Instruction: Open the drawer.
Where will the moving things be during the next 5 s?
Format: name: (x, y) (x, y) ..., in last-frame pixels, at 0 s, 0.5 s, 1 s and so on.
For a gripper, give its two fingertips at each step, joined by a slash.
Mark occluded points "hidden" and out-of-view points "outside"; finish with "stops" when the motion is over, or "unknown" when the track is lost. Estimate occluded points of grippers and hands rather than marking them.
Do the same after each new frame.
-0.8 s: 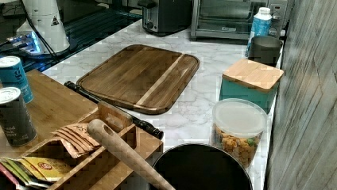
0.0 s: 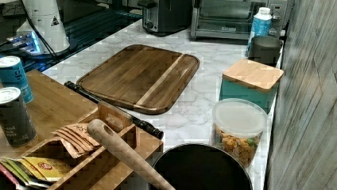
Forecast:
wooden drawer with black handle: (72, 146) (72, 146) (72, 146) (72, 146) (72, 146) (72, 146) (72, 146) (72, 146) (72, 146) (78, 141) (89, 133)
black robot gripper: outside outside (137, 55)/(168, 49) (120, 79)/(153, 71) (109, 92)/(139, 85) (111, 99)/(143, 91) (109, 105)/(142, 96) (102, 109)/(135, 102) (95, 114)/(127, 108) (99, 111)/(130, 105) (111, 104)/(140, 96)

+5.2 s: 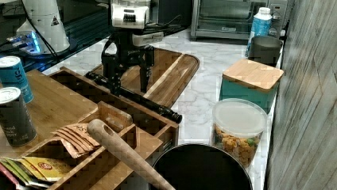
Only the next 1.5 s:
wooden drawer with black handle: (93, 130) (110, 118) (123, 108) (130, 104)
bag of potato chips: hidden hidden (133, 114) (140, 110)
black robot gripper: (116, 101)/(144, 92) (131, 91)/(157, 84) (143, 82)/(167, 78) (149, 78)/(171, 74)

